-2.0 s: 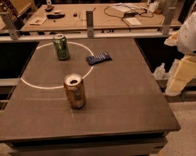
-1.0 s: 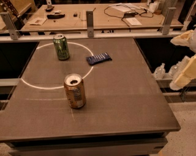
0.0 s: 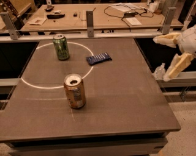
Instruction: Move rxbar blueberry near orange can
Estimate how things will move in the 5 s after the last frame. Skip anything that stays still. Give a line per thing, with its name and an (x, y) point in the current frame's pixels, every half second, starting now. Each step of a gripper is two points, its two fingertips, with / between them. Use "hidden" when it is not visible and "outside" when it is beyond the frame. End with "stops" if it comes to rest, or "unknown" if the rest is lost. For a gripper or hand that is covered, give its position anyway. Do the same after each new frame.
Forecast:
robot gripper: (154, 40)/(166, 79) (144, 40)/(157, 77) (140, 38)/(153, 73) (135, 36)/(146, 67) (129, 33)/(138, 62) (122, 32)/(132, 60) (113, 31)/(125, 59) (106, 33)/(119, 59) (102, 36)/(115, 60) (103, 40)/(116, 63) (101, 44)/(114, 64)

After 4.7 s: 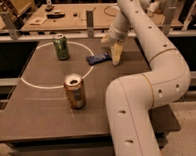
robot gripper: (102, 41)/(115, 63) (100, 45)/(113, 64) (98, 48)/(112, 65) (97, 49)/(112, 65) (97, 49)/(111, 65) stops

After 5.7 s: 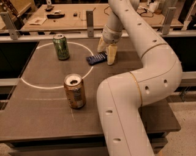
robot gripper: (99, 51)/(110, 64) (99, 52)/(109, 63) (99, 52)/(109, 63) (100, 52)/(109, 63) (100, 53)/(108, 62) (101, 53)/(108, 62) (101, 53)/(108, 62) (101, 53)/(108, 61) (101, 53)/(107, 60) stops

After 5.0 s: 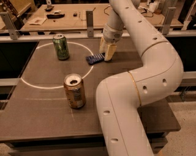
blue rxbar blueberry bar: (98, 58) (98, 58) (100, 53) (110, 44) (126, 35) (122, 41) (117, 44) (113, 44) (112, 43) (111, 46) (105, 69)
robot gripper: (101, 52)/(106, 60) (101, 52)/(106, 59) (103, 47)/(109, 55) (114, 37)/(119, 47) (131, 28)/(135, 41) (126, 35)/(131, 47) (120, 39)/(125, 51) (116, 40)/(120, 52) (116, 39)/(120, 52) (116, 43)/(118, 57) (110, 66)/(112, 79)

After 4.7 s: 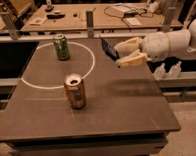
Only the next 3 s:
blue rxbar blueberry bar: (110, 51) (103, 75) (100, 86) (98, 91) (98, 92) (98, 98) (97, 100)
orange can: (75, 91) (75, 91) (75, 91) (75, 91) (75, 91) (66, 92) (65, 93)
robot gripper: (115, 48)/(117, 62) (108, 72)/(111, 85) (105, 83)/(108, 95) (104, 87)/(107, 99) (104, 87)/(107, 99) (107, 81)/(113, 106) (115, 68)/(124, 106)

